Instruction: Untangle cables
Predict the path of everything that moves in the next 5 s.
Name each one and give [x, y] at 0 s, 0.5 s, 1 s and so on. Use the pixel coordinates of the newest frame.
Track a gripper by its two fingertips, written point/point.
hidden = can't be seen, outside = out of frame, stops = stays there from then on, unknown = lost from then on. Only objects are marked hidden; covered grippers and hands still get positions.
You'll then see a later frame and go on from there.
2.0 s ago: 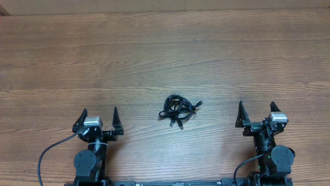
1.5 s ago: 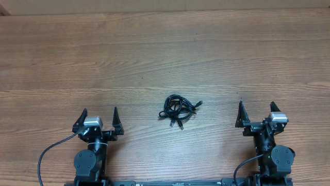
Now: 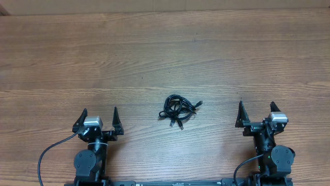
robot's left gripper: [88, 109]/[115, 108] [88, 109]/[115, 108] [88, 109]/[115, 108] [88, 109]/[115, 108] [88, 109]/[115, 108] [94, 109]/[121, 110] [100, 111]/[126, 114] [114, 104]/[138, 109] [132, 97]/[154, 101] [137, 102]/[159, 105] [147, 102]/[168, 106]

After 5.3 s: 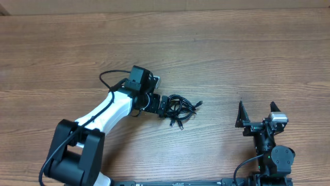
black cable bundle: [178, 109] [178, 109] [178, 109] [178, 109] [178, 109] [180, 110] [182, 111] [180, 103] [181, 96] [181, 93] [177, 88]
robot's left gripper: [147, 103]/[167, 107] [153, 101]/[173, 106] [155, 99]/[175, 105] [157, 101]/[177, 108] [157, 102]/[171, 106] [163, 106]/[168, 107] [169, 108]/[170, 108] [170, 104]/[170, 104] [174, 103]/[174, 103] [176, 103]/[176, 102] [171, 99]/[171, 99]
robot's right gripper: [242, 103]/[270, 103] [242, 103]/[270, 103] [242, 103]/[270, 103] [242, 103]/[270, 103] [242, 103]/[270, 103] [242, 103]/[270, 103] [242, 103]/[270, 103] [242, 103]/[270, 103] [241, 103]/[270, 103] [230, 107]/[249, 102] [230, 112]/[232, 106]

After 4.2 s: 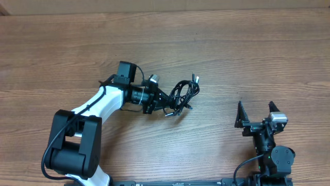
black cable bundle: [183, 96] [179, 91] [176, 86] [175, 85] [171, 81] [173, 82] [175, 84] [176, 85] [179, 86] stops
robot's left gripper: [175, 103]/[175, 103] [173, 100]/[173, 100] [169, 98]/[169, 98] [169, 97]/[169, 97] [165, 93]/[165, 93] [165, 94]/[165, 94] [169, 96]/[169, 96] [169, 96]/[169, 96] [174, 100]/[174, 100] stops
robot's right gripper: [240, 103]/[268, 102] [227, 112]/[239, 103] [233, 110]/[229, 108] [237, 88]/[233, 93] [211, 81]/[211, 89] [183, 96]/[186, 102] [177, 99]/[179, 103] [179, 99]/[181, 102] [180, 98]/[181, 99] stops

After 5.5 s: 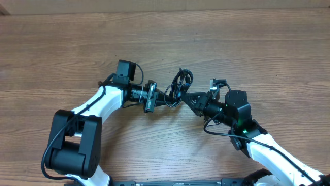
black cable bundle: [180, 88] [180, 88] [181, 90] [183, 92] [185, 93] [186, 92] [181, 87] [180, 86] [179, 86] stops
robot's left gripper: [176, 101]/[176, 101] [176, 101]/[176, 101] [176, 102]/[176, 102] [177, 102]/[177, 102] [177, 102]/[177, 102] [177, 103]/[177, 102] [173, 99]/[173, 99] [170, 96]/[170, 96] [166, 95]/[166, 95] [171, 97]/[171, 97] [170, 97]/[170, 97]
robot's right gripper: [182, 97]/[182, 97] [183, 97]/[183, 97] [184, 98]/[184, 98] [189, 100]/[189, 100] [192, 101]/[192, 101] [194, 100]/[194, 100] [186, 95]/[186, 95] [180, 98]/[183, 98] [178, 99]/[183, 98] [180, 95]/[183, 97] [180, 96]/[183, 99]

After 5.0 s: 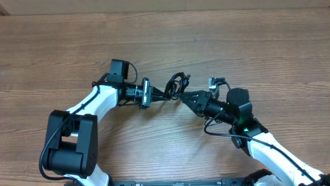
black cable bundle: [177, 86] [181, 88] [181, 88] [181, 87] [181, 88] [181, 88] [176, 84] [169, 84] [168, 86] [178, 82] [188, 84]
robot's left gripper: [170, 97]/[170, 97] [175, 101]/[175, 100] [175, 101]/[175, 101] [175, 101]/[175, 101] [175, 101]/[175, 101] [175, 101]/[175, 101] [169, 97]/[169, 96] [161, 94]/[161, 94] [159, 95]/[159, 95] [170, 91]/[170, 91] [182, 92]/[182, 92]

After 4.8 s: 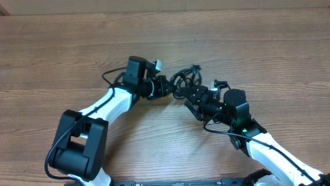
black cable bundle: [186, 82] [191, 88] [196, 93] [197, 95] [197, 95] [195, 94] [185, 86] [172, 80] [176, 81] [183, 84] [188, 87]
robot's left gripper: [176, 89]/[176, 88] [184, 94]/[184, 94] [185, 97]/[185, 97] [187, 98]/[187, 98] [188, 98]/[188, 98] [185, 95]/[185, 96] [175, 91]/[176, 91] [164, 84]/[164, 84] [168, 86]/[168, 86] [178, 92]/[178, 92] [182, 92]/[182, 92]
robot's right gripper: [181, 91]/[185, 102] [185, 93]/[190, 103] [188, 92]/[192, 99] [192, 95]/[195, 100] [194, 97]/[194, 97] [185, 89]/[185, 89] [176, 98]/[177, 97] [174, 106]/[176, 104] [172, 111]/[179, 102] [173, 113]/[180, 102] [170, 114]/[179, 103]

